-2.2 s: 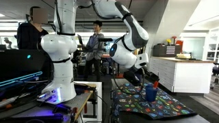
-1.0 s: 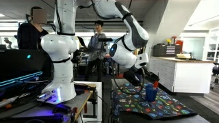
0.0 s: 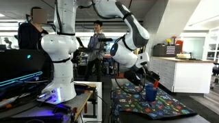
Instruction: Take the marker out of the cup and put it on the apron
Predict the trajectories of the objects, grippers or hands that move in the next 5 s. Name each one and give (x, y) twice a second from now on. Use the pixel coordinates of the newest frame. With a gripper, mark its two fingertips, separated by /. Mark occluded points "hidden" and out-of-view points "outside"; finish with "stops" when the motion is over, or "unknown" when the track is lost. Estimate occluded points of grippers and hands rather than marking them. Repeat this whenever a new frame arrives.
gripper: (157, 80)/(148, 75) (159, 79)/(148, 75) (160, 79)/(149, 76) (161, 79)/(149, 77) (160, 79)/(148, 78) (157, 81)/(146, 79) (159, 80)/(148, 78) stops

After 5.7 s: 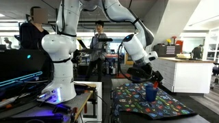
marker with red cap: (154, 90) (154, 90) (154, 90) (154, 90) (154, 90) (154, 90) (155, 89) (156, 87) (157, 84) (159, 80) (161, 76)
gripper: (160, 84)/(149, 81) (161, 85)/(150, 81) (161, 84)/(154, 82) (159, 84)/(157, 83) (160, 84)/(157, 83) (160, 84)/(157, 83) (160, 83)/(157, 82) (161, 81)/(158, 80) (163, 77)/(160, 77) (164, 74)/(161, 73) (166, 69)/(163, 69)

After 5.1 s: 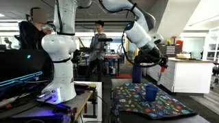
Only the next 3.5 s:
marker with red cap: (161, 75) (156, 73) (149, 75) (142, 81) (138, 85) (135, 88) (132, 91) (132, 91)
gripper: (166, 68)/(163, 67) (161, 66)/(158, 65) (154, 68)/(151, 68) (147, 75)/(145, 74) (141, 80)/(139, 80) (139, 85)/(135, 84) (140, 86)/(133, 83) (140, 86)/(133, 83)

